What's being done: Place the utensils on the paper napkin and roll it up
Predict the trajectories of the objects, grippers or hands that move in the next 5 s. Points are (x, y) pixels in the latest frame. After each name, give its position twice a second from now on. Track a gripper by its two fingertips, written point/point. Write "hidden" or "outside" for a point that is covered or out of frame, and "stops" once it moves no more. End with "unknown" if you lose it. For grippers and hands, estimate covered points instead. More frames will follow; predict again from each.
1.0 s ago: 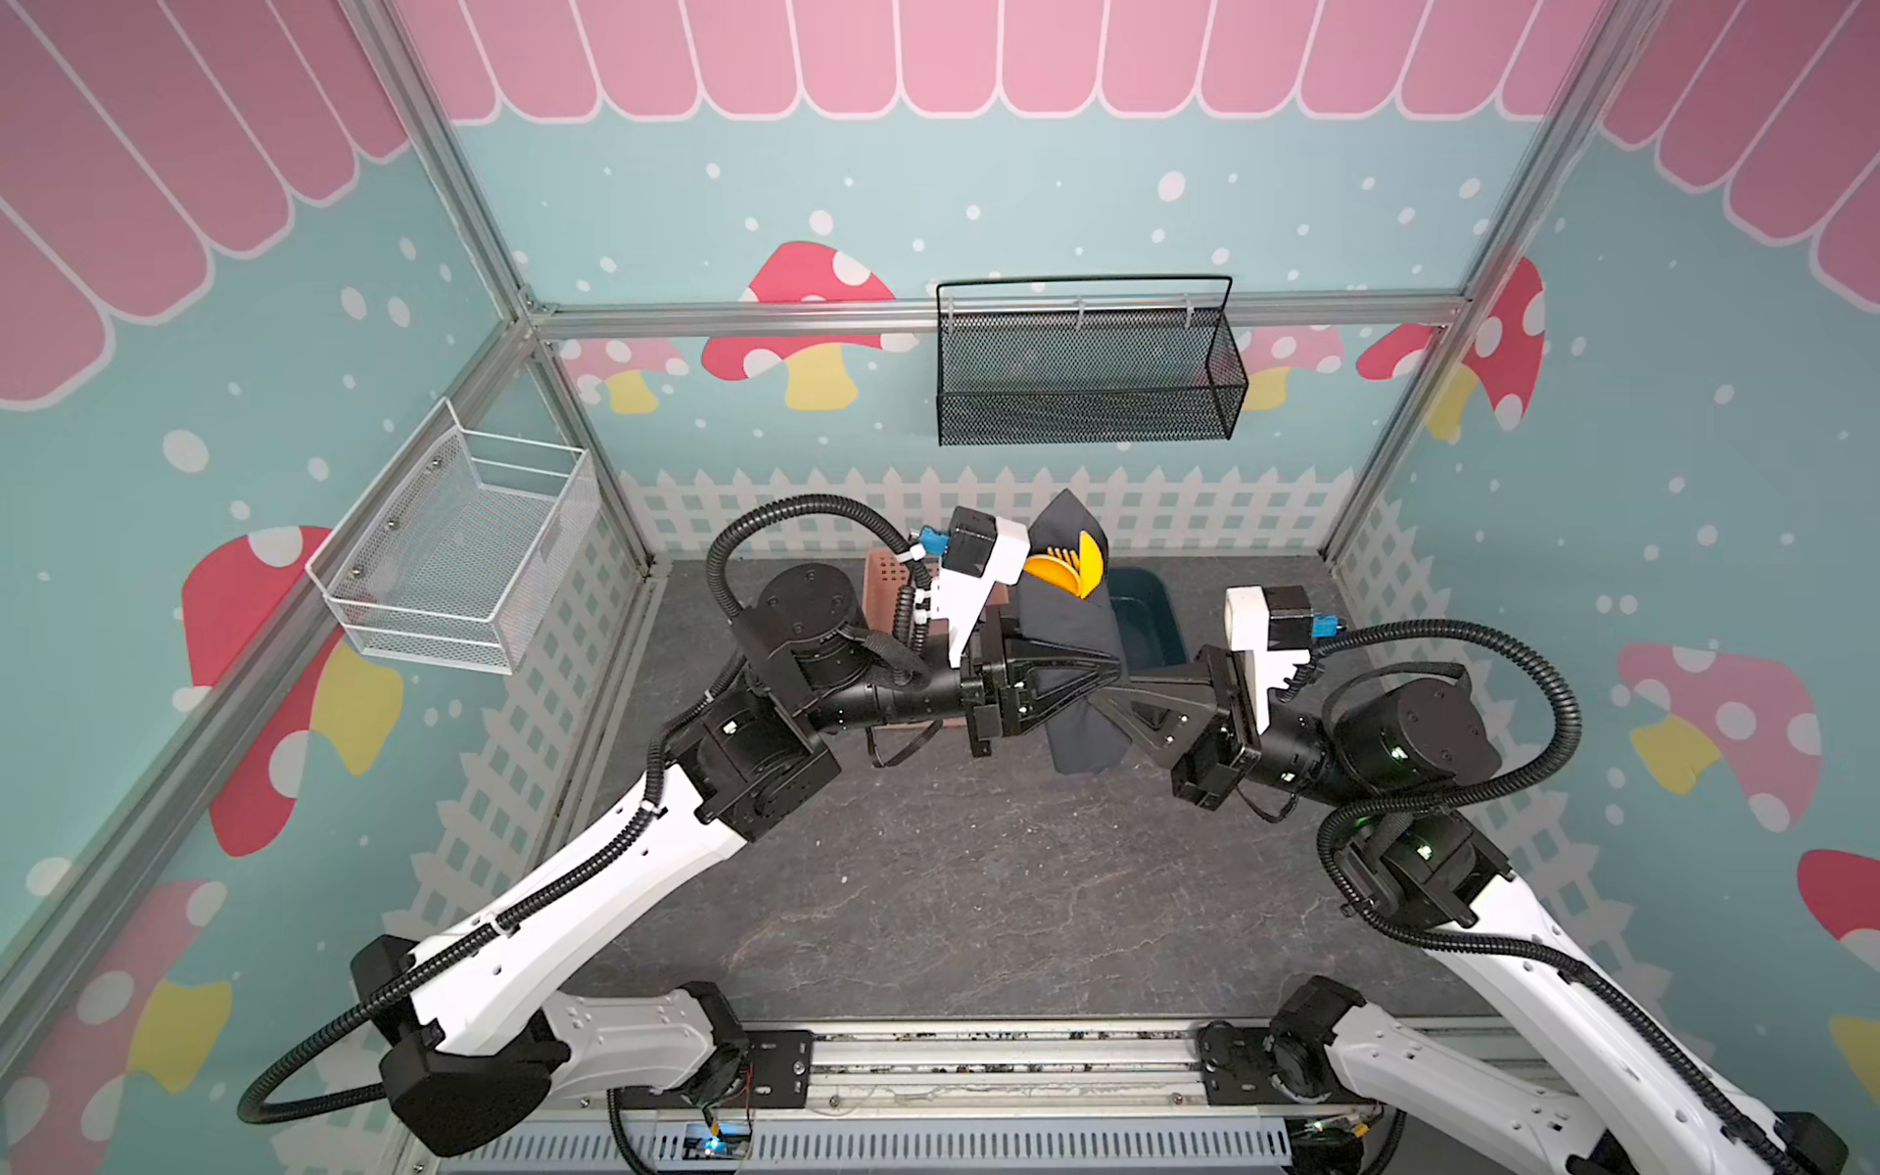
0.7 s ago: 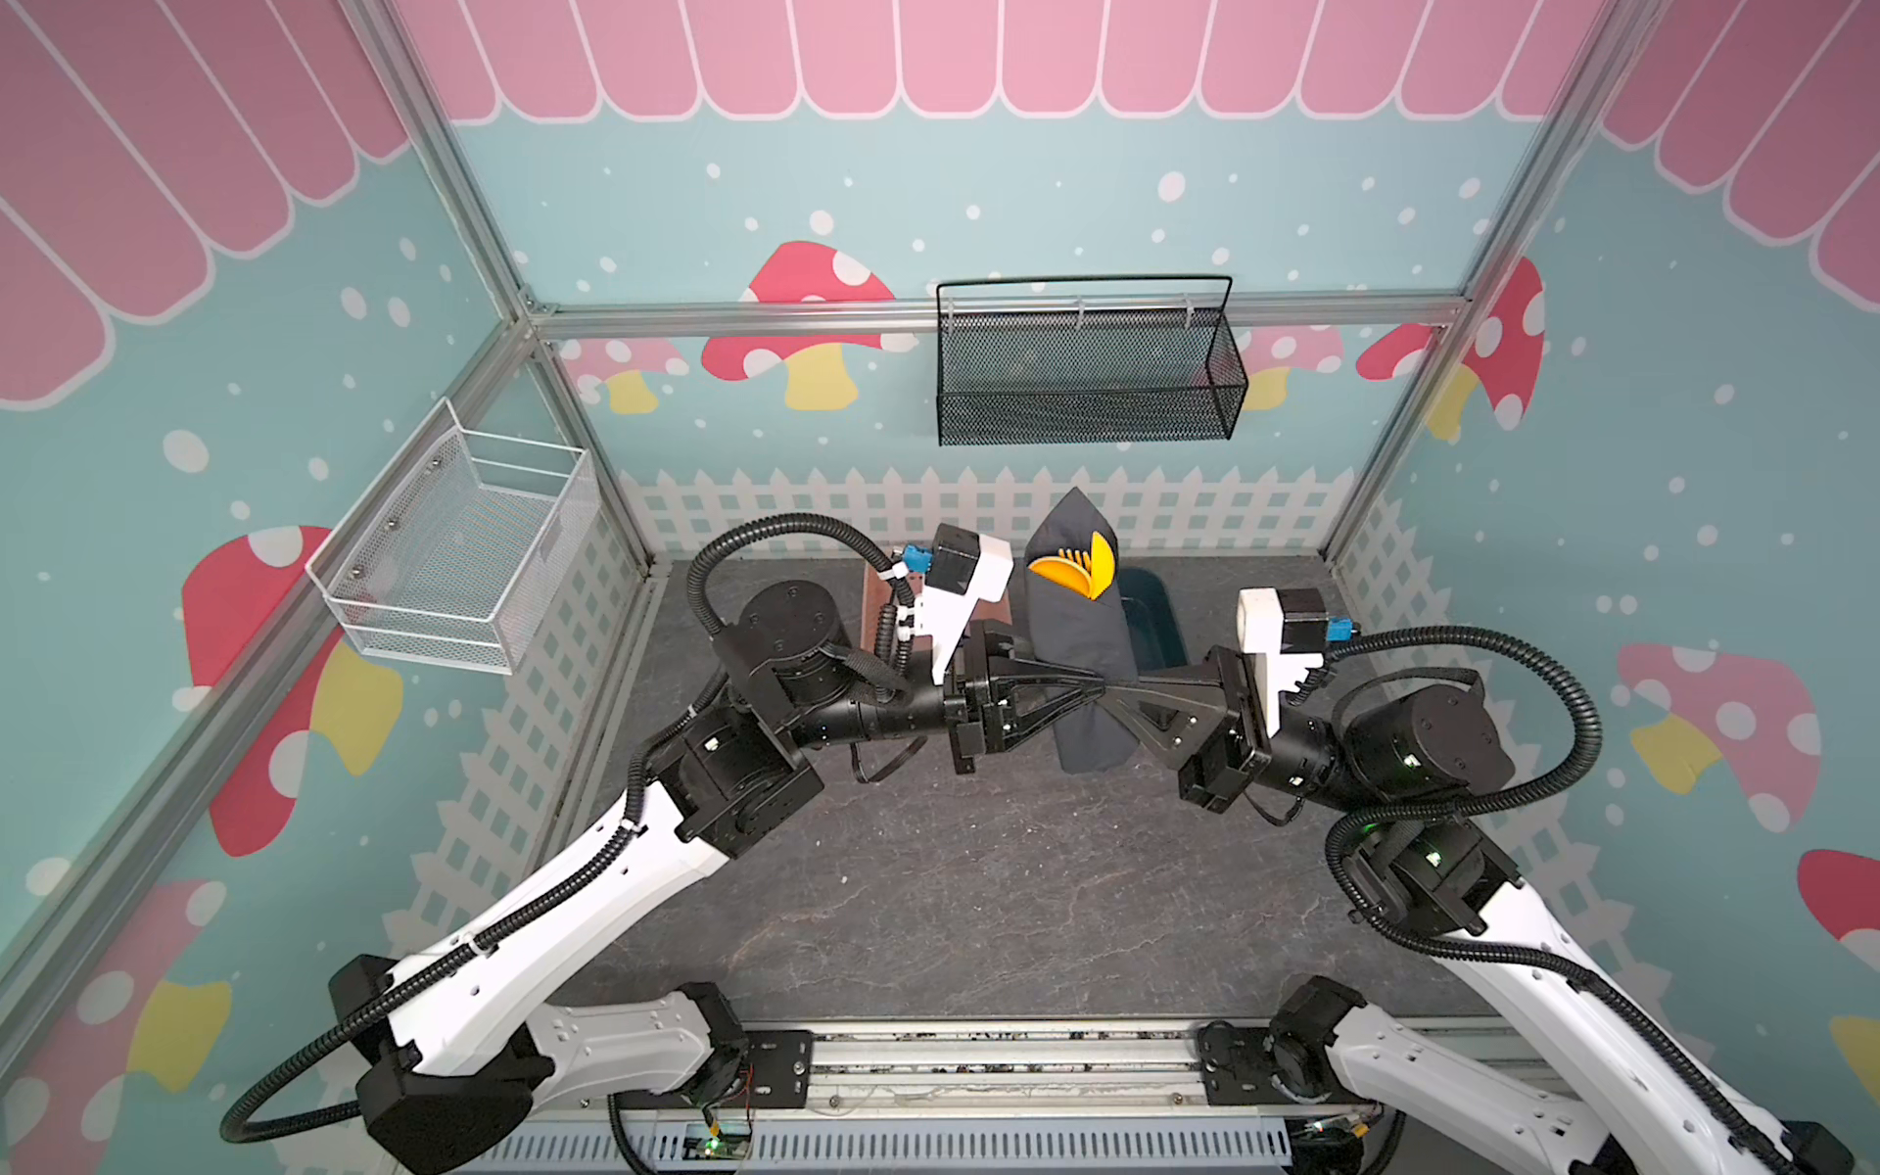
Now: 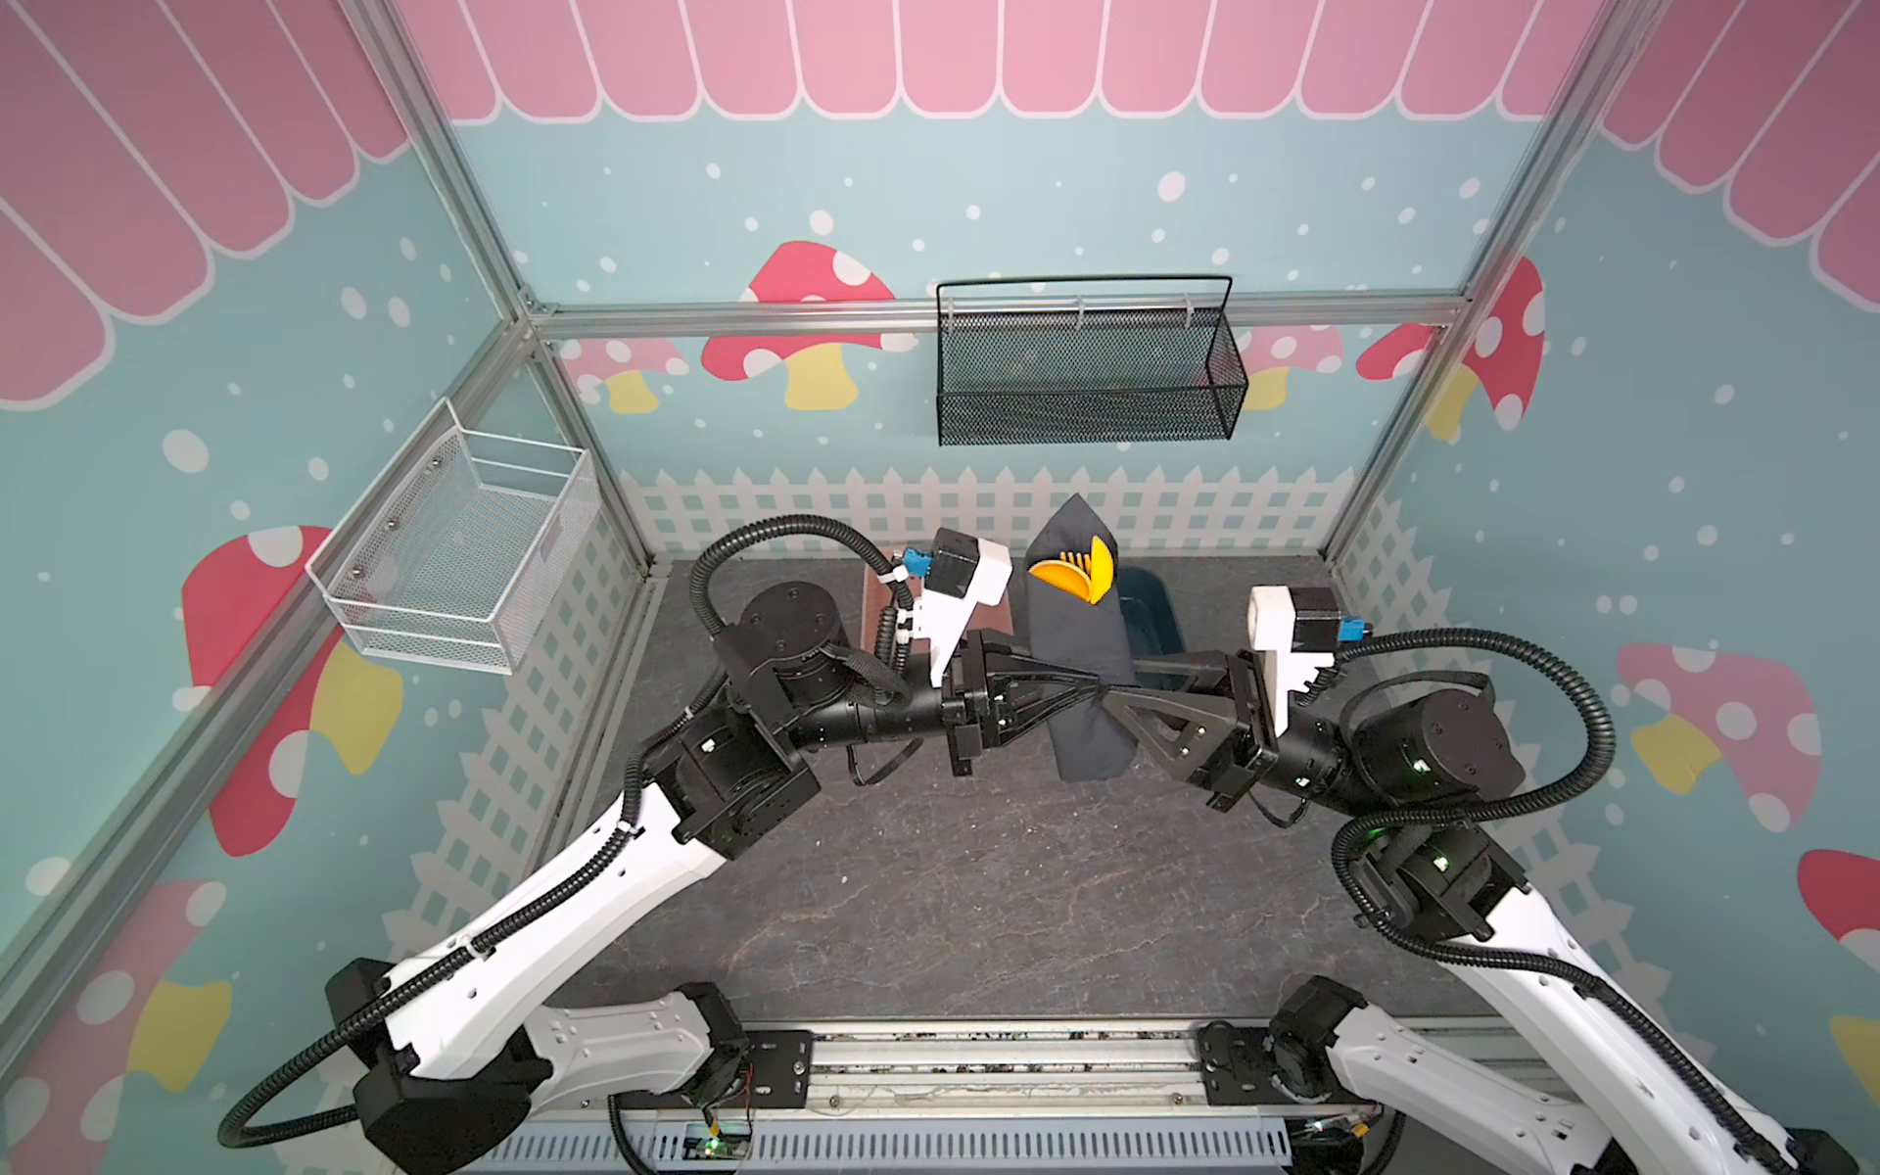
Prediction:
dark napkin roll with yellow utensils: (1081, 640) (1028, 604) (982, 581) (953, 577) (941, 588) (951, 613) (964, 634) stops
robot's left gripper: (1094, 675)/(1096, 681) (1041, 634)/(1043, 638) (983, 599)/(986, 600) (942, 600)/(945, 600) (947, 581)/(950, 579) (954, 613)/(957, 612) (968, 641)/(970, 639) (976, 656)/(979, 654) (966, 656)/(979, 650) (948, 651)/(972, 643) (922, 647)/(974, 632)
robot's right gripper: (1105, 690)/(1106, 665) (1131, 669)/(1143, 647) (1105, 690)/(1127, 682) (1101, 711)/(1123, 704) stops

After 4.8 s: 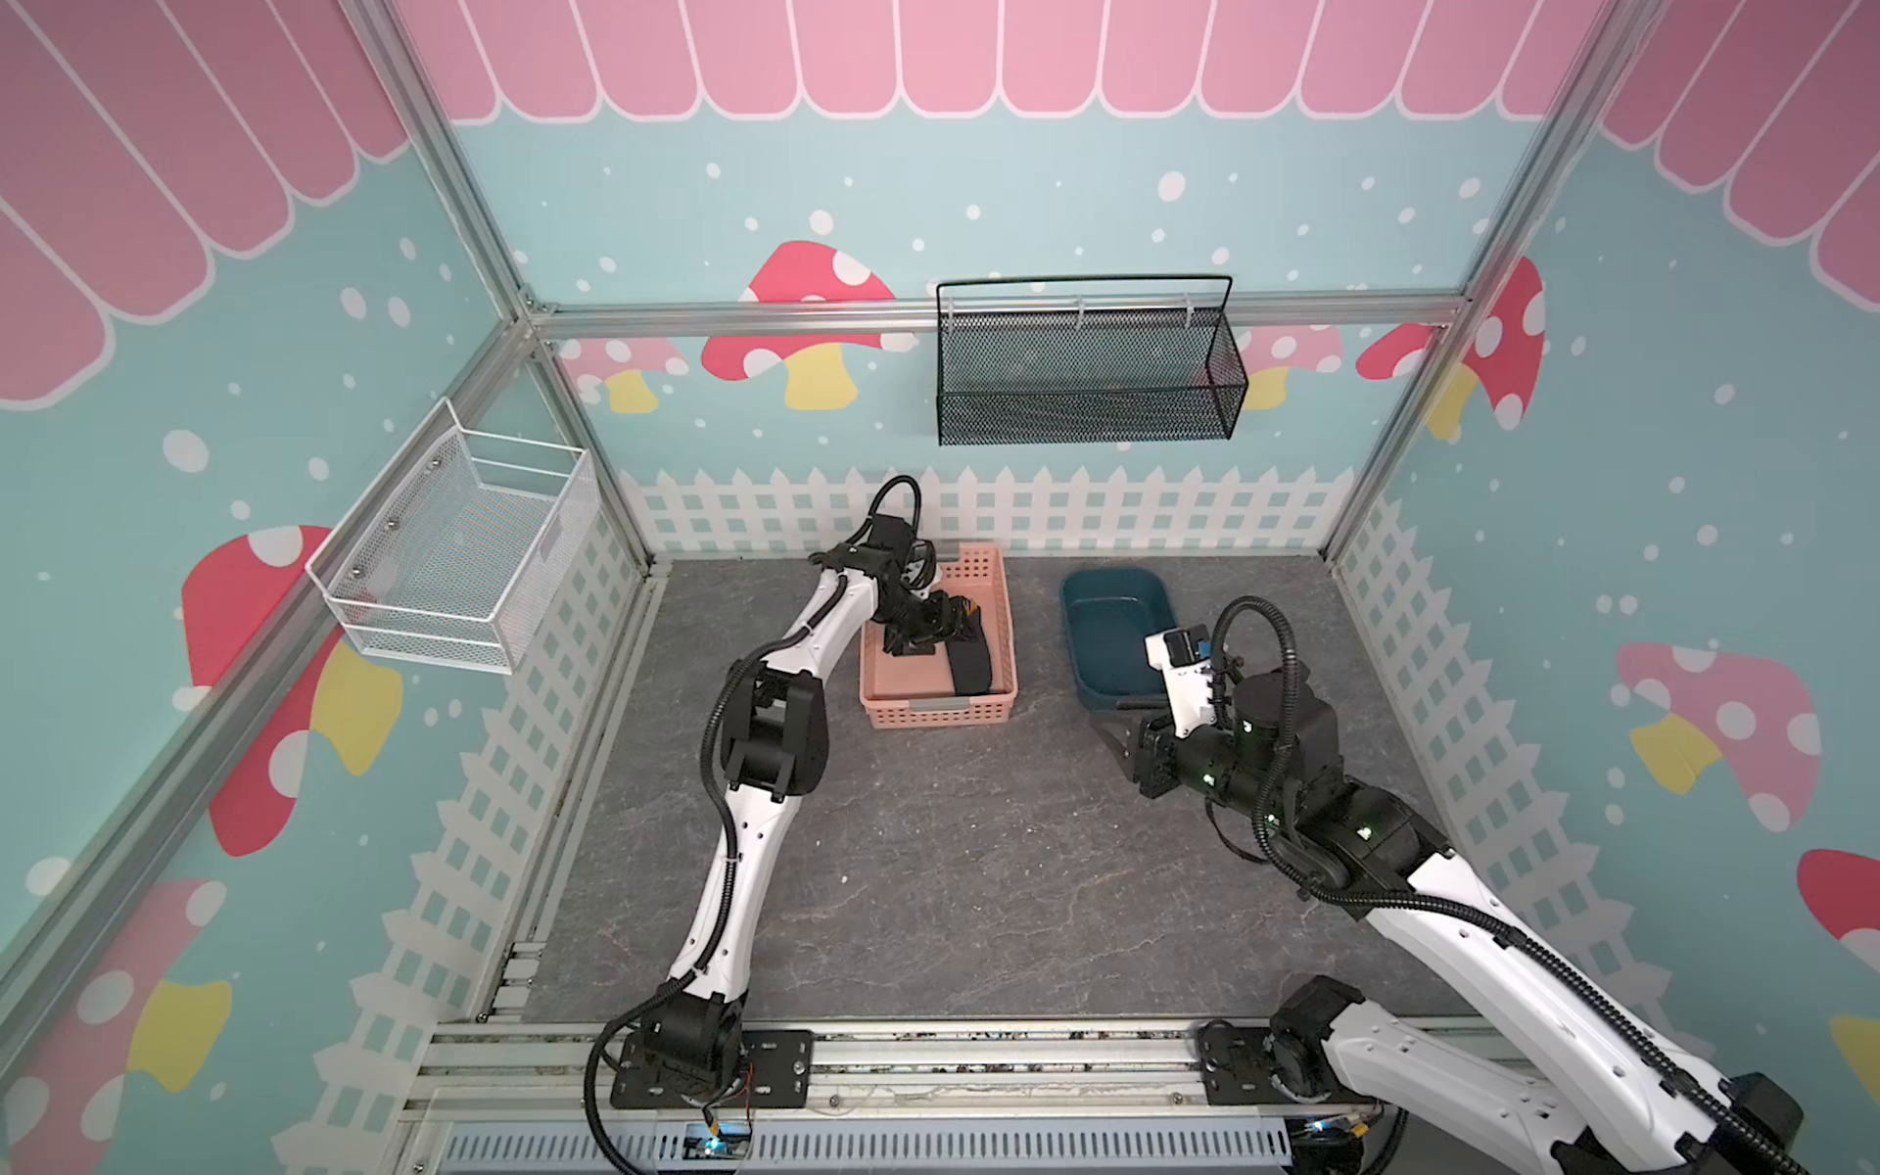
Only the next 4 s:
robot's left gripper: (933, 650)/(972, 638) (911, 636)/(965, 622) (878, 615)/(940, 605) (781, 672)/(850, 660) (713, 719)/(787, 704) (720, 697)/(793, 689) stops
robot's right gripper: (1092, 716)/(1115, 707) (1095, 706)/(1130, 692) (1111, 686)/(1183, 674) (1165, 691)/(1243, 689) (1252, 727)/(1330, 748) (1247, 706)/(1326, 721) (1228, 708)/(1305, 713) stops

